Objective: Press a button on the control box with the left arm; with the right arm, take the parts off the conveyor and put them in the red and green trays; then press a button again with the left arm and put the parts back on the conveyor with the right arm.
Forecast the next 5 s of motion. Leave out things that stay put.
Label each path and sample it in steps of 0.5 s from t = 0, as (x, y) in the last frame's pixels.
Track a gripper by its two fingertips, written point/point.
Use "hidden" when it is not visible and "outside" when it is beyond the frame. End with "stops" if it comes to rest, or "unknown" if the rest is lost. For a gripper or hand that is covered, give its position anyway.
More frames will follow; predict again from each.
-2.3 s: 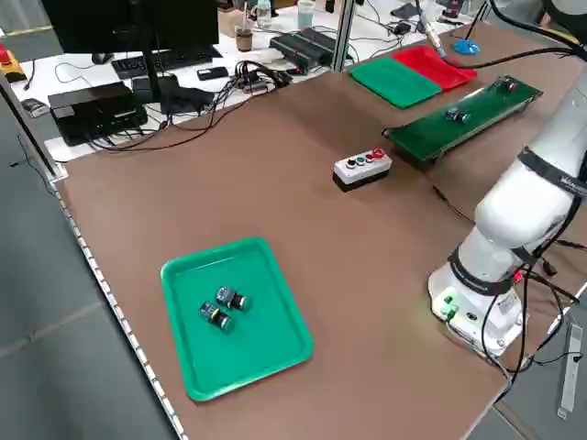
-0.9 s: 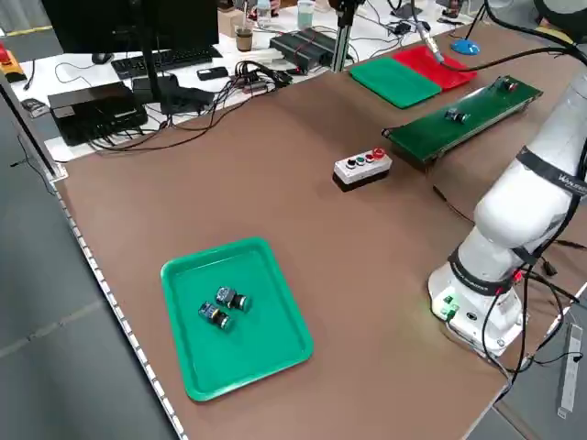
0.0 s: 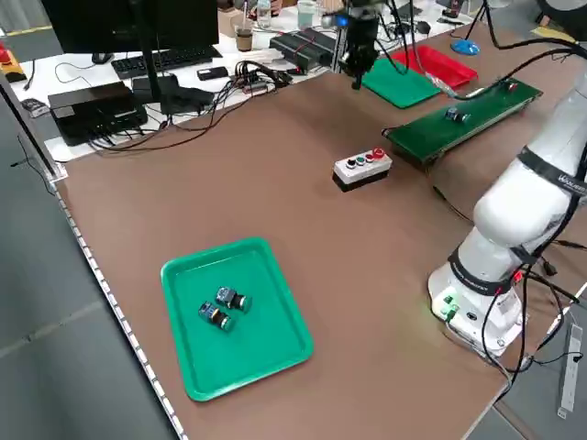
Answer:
left gripper: (354, 88)/(358, 88) (364, 119)/(367, 118) (373, 149)/(377, 148) (372, 152)/(375, 151) (370, 155)/(374, 154) (369, 157)/(372, 156) (369, 157)/(372, 156) (369, 157)/(372, 156) (369, 157)/(372, 156) (369, 157)/(372, 156) outside

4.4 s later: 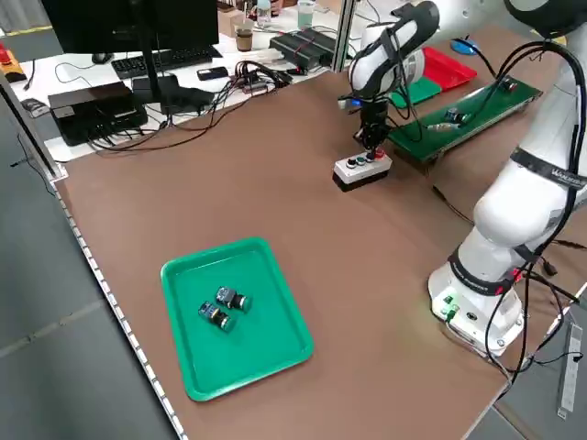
red-capped push-button part: (505, 83) (505, 83) (505, 83) (505, 83) (505, 83) (505, 83) (505, 84) (505, 84) (500, 80) (485, 68) (471, 56)
left gripper: (369, 157)/(372, 156) outside outside outside outside (329, 12)/(359, 5) (328, 14)/(358, 7) stops
right gripper: outside outside outside outside (495, 56)/(508, 53) (493, 70)/(505, 65) (495, 78)/(505, 73) (497, 84)/(506, 80) (493, 83)/(500, 78) (479, 70)/(486, 66) (465, 58)/(472, 53)

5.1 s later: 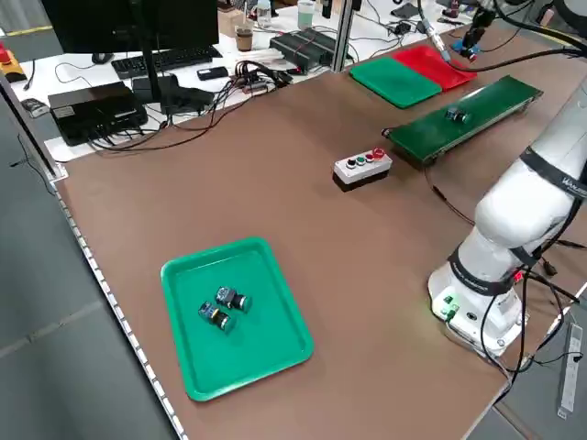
red-capped push-button part: (468, 53) (463, 57) (457, 60) (452, 64) stops
right gripper: (462, 55)/(469, 50) (458, 58)/(464, 54) (453, 62)/(459, 57) (449, 65)/(454, 60) (446, 68)/(452, 63) (445, 57)/(453, 51) (446, 60)/(456, 54) (449, 72)/(460, 67) (451, 85)/(464, 80) (450, 100)/(462, 95) (448, 115)/(458, 110)

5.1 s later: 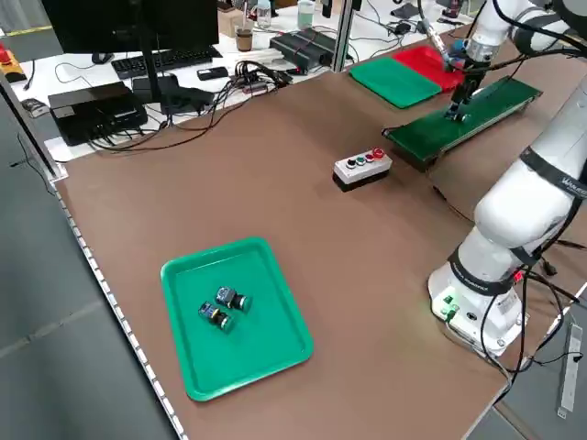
green-capped push-button part: (458, 115) (458, 115) (458, 115) (452, 109) (437, 94) (423, 78) (419, 79) (419, 82) stops
right gripper: (448, 118)/(458, 113) (449, 118)/(458, 113) (450, 118)/(458, 113) (446, 112)/(452, 107) (432, 96)/(437, 91) (417, 79)/(423, 75) (415, 80)/(419, 76) (414, 81)/(420, 76) (414, 79)/(421, 73) (413, 77)/(423, 70) (432, 42)/(444, 38)

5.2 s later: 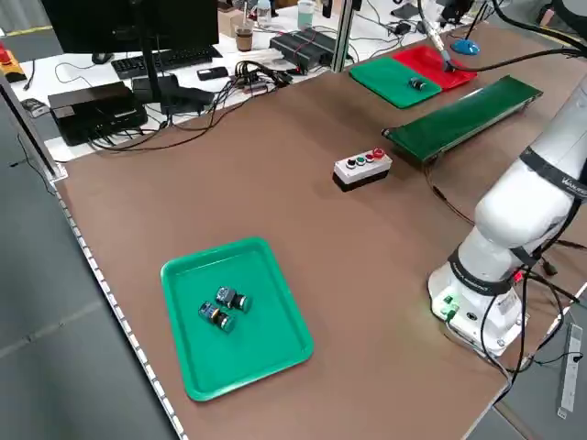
left gripper: (327, 17)/(357, 11) (327, 17)/(357, 11) (327, 17)/(357, 11) (327, 17)/(357, 11) (329, 19)/(358, 13) (332, 21)/(359, 15) (336, 25)/(357, 21) (345, 48)/(349, 48) (353, 96)/(357, 96) (358, 133)/(363, 133) (358, 154)/(363, 153)

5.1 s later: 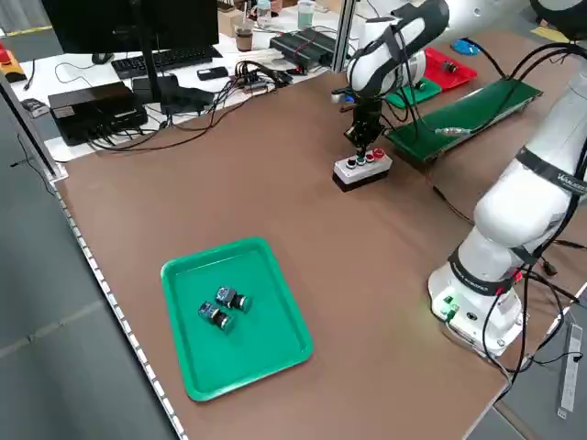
left gripper: (359, 158)/(363, 157) (359, 159)/(363, 158) (359, 160)/(363, 159) (355, 148)/(362, 147) (339, 87)/(358, 84) (323, 27)/(353, 21) (324, 14)/(354, 8) stops
right gripper: outside outside outside outside outside outside outside outside (466, 26)/(477, 21) (458, 38)/(468, 33) (448, 52)/(458, 47)

